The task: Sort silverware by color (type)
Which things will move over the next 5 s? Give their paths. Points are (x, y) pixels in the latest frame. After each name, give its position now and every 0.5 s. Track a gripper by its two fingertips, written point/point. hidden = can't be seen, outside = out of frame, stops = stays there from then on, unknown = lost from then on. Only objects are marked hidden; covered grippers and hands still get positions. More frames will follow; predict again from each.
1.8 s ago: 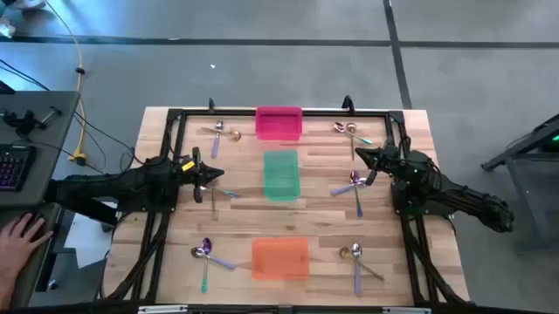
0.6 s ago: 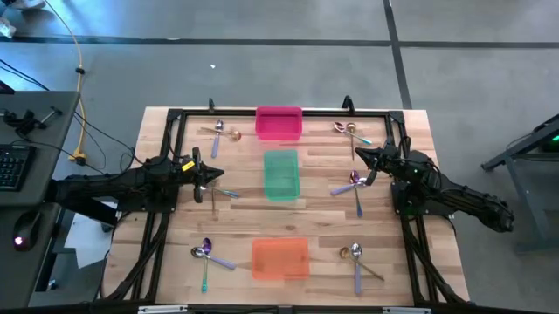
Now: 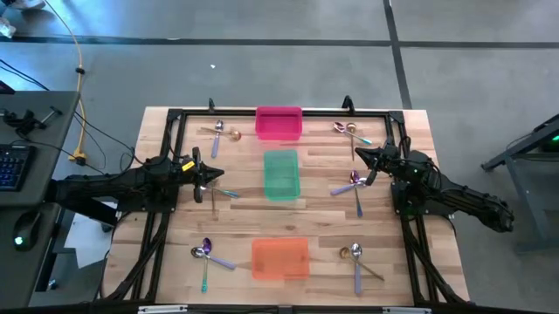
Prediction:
iridescent spoon: (351, 133) (351, 133) (351, 133) (351, 133) (351, 133) (351, 133) (351, 133) (351, 133) (351, 133) (351, 134) (340, 127)
robot's right gripper: (355, 150)/(355, 150) (355, 150)/(355, 150) (357, 143)/(357, 143) (353, 140)/(354, 139) (353, 136)/(358, 133) (353, 134)/(357, 131) (351, 135)/(356, 132) (351, 137)/(356, 134) (355, 139)/(356, 138) (355, 141)/(357, 139) (358, 144)/(358, 144)

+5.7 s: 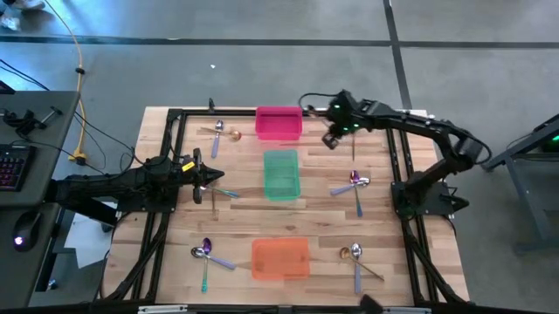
iridescent spoon: (325, 118) (282, 112) (281, 118) (281, 124) stops
robot's left gripper: (224, 174)/(224, 174) (224, 174)/(224, 174) (224, 174)/(224, 174) (224, 174)/(224, 174) (224, 174)/(224, 174) (225, 175)/(225, 175) (229, 158)/(229, 158) (234, 135)/(234, 135) (229, 130)/(230, 136) stops
robot's right gripper: (327, 131)/(327, 130) (290, 121)/(290, 121) (290, 125)/(290, 125) (291, 127)/(292, 125) (286, 119)/(287, 118) (276, 119)/(276, 119) (306, 127)/(306, 127) (318, 135)/(318, 135) (317, 138)/(317, 138) stops

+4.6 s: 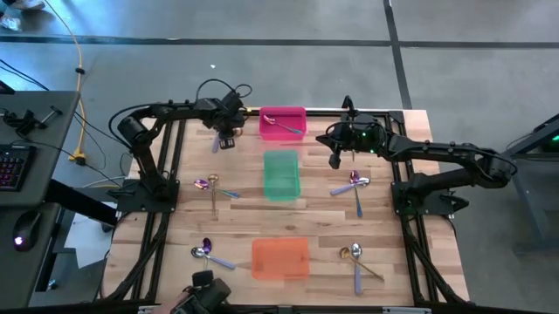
gold spoon: (225, 131) (225, 132) (225, 132) (225, 129) (232, 125) (238, 128) (241, 136) (244, 142) (245, 143) (247, 144) (257, 147)
robot's left gripper: (229, 129)/(229, 134) (230, 127)/(230, 132) (232, 128)/(233, 134) (232, 130)/(232, 131) (242, 123)/(242, 123) (252, 136)/(252, 136) (251, 140)/(251, 140) (250, 141)/(250, 141) (250, 141)/(250, 141) (251, 142)/(252, 143) (252, 146)/(253, 152)
robot's right gripper: (316, 139)/(316, 139) (316, 139)/(316, 139) (316, 139)/(316, 139) (316, 139)/(316, 139) (314, 142)/(314, 142) (290, 156)/(291, 152) (262, 153)/(267, 144) (250, 150)/(253, 143) (246, 150)/(246, 150) (248, 151)/(248, 151) (263, 153)/(263, 153)

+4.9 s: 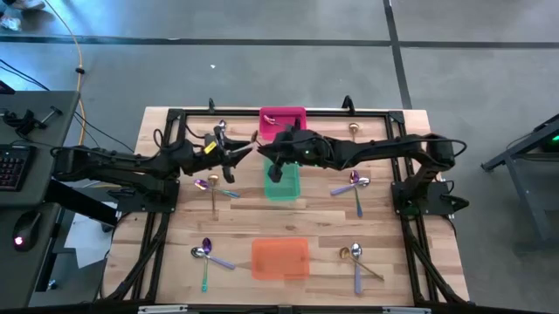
gold spoon: (253, 144) (271, 156) (278, 164) (280, 168) (280, 172) (281, 176) (282, 177) (285, 175) stops
robot's left gripper: (251, 143)/(253, 149) (253, 151)/(254, 157) (253, 153)/(255, 159) (253, 153)/(255, 159) (253, 153)/(255, 159) (253, 155)/(254, 160) (253, 159)/(253, 160) (253, 160)/(253, 160) (252, 162)/(252, 162) (247, 173)/(247, 173) (226, 218)/(226, 219)
robot's right gripper: (259, 150)/(259, 150) (274, 166)/(274, 166) (281, 169)/(281, 169) (281, 173)/(281, 173) (278, 173)/(280, 171) (282, 160)/(282, 160) (289, 154)/(289, 154) (297, 153)/(297, 153) (304, 156)/(304, 156) (305, 178)/(305, 178) (309, 171)/(309, 171)

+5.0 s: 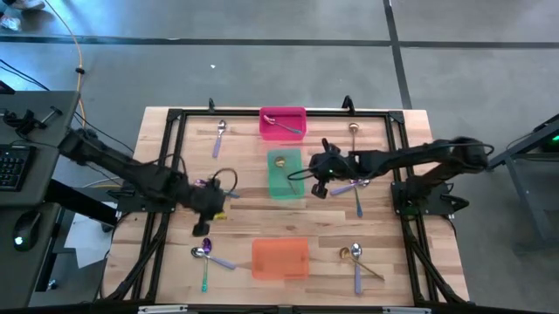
silver spoon with lavender handle: (213, 258) (213, 258) (213, 258) (215, 258) (225, 256) (237, 253) (262, 249) (273, 249) (274, 250) (278, 253) (280, 254)
robot's left gripper: (226, 218)/(226, 219) (221, 245)/(218, 253) (217, 254)/(215, 263) (213, 257)/(211, 262) (212, 250)/(211, 252) (245, 253)/(244, 255) (275, 249)/(275, 250) (276, 251)/(276, 253) (277, 247)/(276, 252) (274, 247)/(274, 248) (264, 228)/(264, 228)
robot's right gripper: (309, 171)/(309, 171) (310, 171)/(310, 171) (310, 171)/(310, 171) (310, 171)/(310, 171) (310, 171)/(310, 171) (311, 171)/(311, 171) (312, 170)/(312, 170) (312, 170)/(312, 170) (312, 170)/(312, 170) (315, 172)/(315, 172) (324, 181)/(324, 181)

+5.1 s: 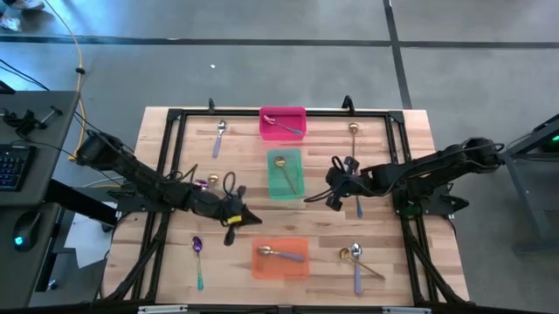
gold spoon: (359, 263) (359, 263) (359, 263) (359, 263) (359, 263) (359, 260) (360, 256) (355, 246) (329, 212) (303, 178) (287, 157)
robot's left gripper: (262, 221)/(262, 222) (260, 195)/(260, 196) (261, 188)/(261, 188) (261, 188)/(261, 188) (260, 189)/(260, 189) (260, 189)/(260, 189) (260, 188)/(260, 188) (260, 186)/(260, 186) (260, 174)/(260, 174) (258, 167)/(258, 167) (258, 166)/(258, 166)
robot's right gripper: (326, 182)/(326, 182) (332, 189)/(333, 187) (349, 228)/(353, 221) (362, 268)/(366, 260) (365, 269)/(368, 262) (365, 268)/(368, 261) (367, 264)/(367, 264) (360, 248)/(360, 248) (307, 195)/(307, 195) (292, 167)/(292, 167) (285, 168)/(285, 168)

